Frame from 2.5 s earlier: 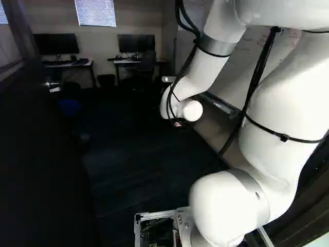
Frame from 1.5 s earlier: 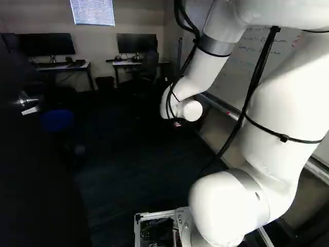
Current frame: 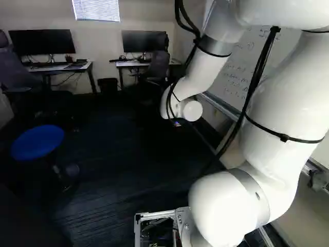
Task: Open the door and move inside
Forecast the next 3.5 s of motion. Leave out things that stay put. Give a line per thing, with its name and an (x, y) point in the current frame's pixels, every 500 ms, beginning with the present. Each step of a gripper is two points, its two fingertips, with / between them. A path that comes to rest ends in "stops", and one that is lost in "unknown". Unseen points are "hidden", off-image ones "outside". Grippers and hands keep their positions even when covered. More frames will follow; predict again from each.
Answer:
robot's right gripper: (155, 97)/(175, 97) (155, 97)/(175, 97) (155, 97)/(175, 97) (155, 97)/(175, 97) (156, 97)/(176, 97) (159, 100)/(179, 99) (165, 105)/(186, 105) (169, 110)/(191, 109)

